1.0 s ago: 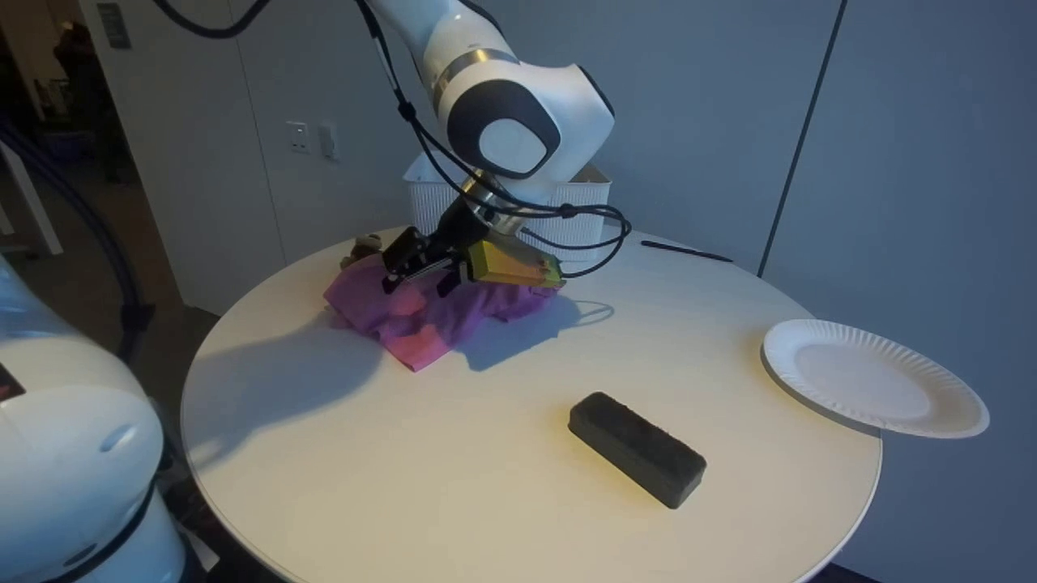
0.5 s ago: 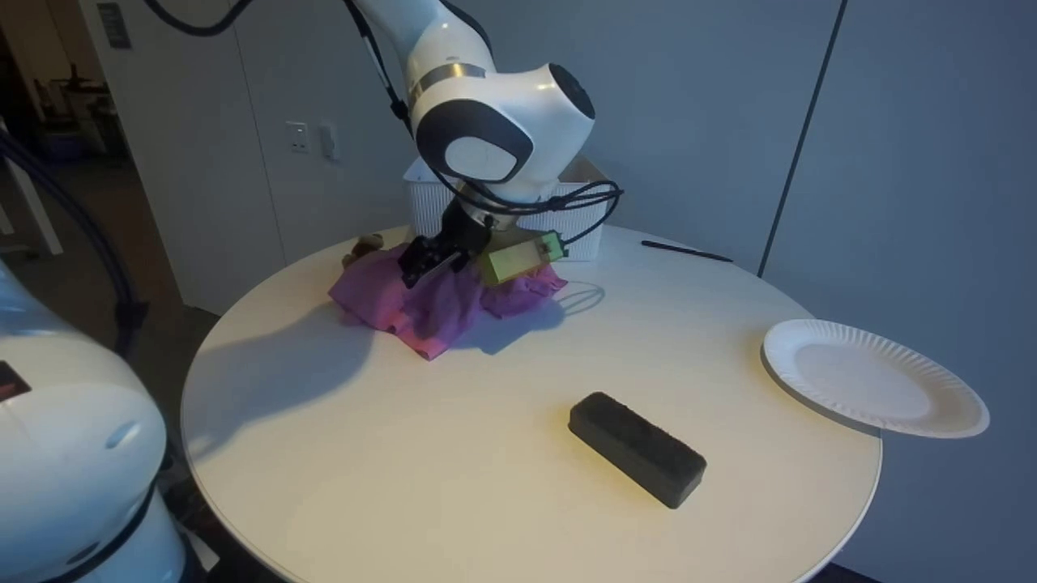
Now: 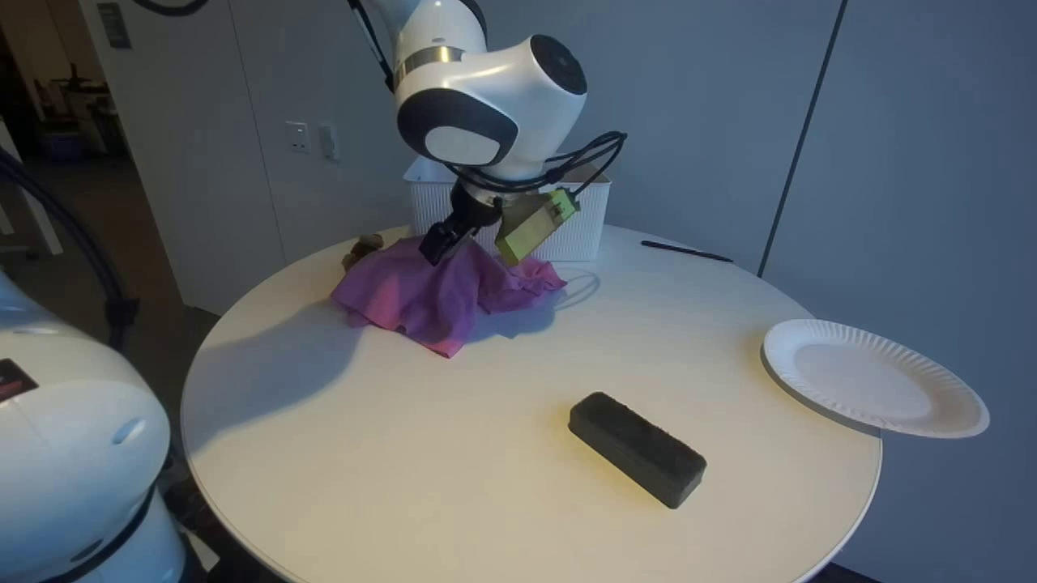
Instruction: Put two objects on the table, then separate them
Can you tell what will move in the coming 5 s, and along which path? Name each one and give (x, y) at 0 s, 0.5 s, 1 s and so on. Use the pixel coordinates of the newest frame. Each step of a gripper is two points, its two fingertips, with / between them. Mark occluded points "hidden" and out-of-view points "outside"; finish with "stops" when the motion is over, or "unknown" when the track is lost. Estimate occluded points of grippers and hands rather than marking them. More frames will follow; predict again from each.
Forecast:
purple cloth: (442, 293) (442, 293) (452, 282) (460, 274) (465, 276) (467, 277) (466, 277) (470, 277) (520, 274) (591, 277) (624, 284)
gripper: (467, 235)/(431, 263) (465, 250)/(440, 284) (459, 268)/(451, 282) (484, 213)/(480, 220) (542, 175)/(540, 184) (537, 276)/(520, 302) (503, 278)/(472, 307) (494, 291)/(481, 302) (537, 261)/(534, 265) (612, 231)/(609, 235) (607, 279)/(590, 294)

